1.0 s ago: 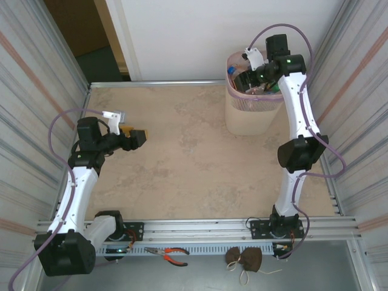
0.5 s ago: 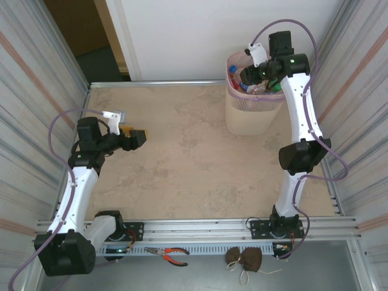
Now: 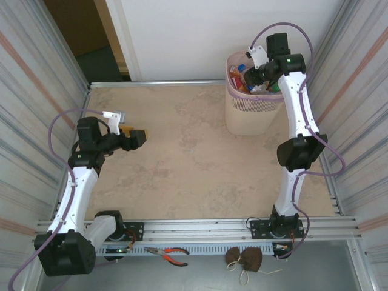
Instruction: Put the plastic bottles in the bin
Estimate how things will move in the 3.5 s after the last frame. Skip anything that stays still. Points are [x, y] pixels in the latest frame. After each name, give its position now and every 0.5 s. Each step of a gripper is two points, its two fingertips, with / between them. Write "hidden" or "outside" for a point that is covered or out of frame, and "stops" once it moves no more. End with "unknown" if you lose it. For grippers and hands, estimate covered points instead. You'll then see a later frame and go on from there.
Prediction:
robot's left gripper: [134, 129]/[147, 132] [134, 129]/[147, 132] [134, 128]/[146, 131] [122, 129]/[140, 128] [112, 138]/[133, 134] [122, 135]/[142, 137] stops
robot's right gripper: [248, 79]/[256, 75] [253, 82]/[261, 78] [252, 81]/[265, 76] [265, 94]/[286, 90] [261, 133]/[283, 133] [259, 139]/[280, 140] [259, 135]/[279, 137] [259, 135]/[279, 137]

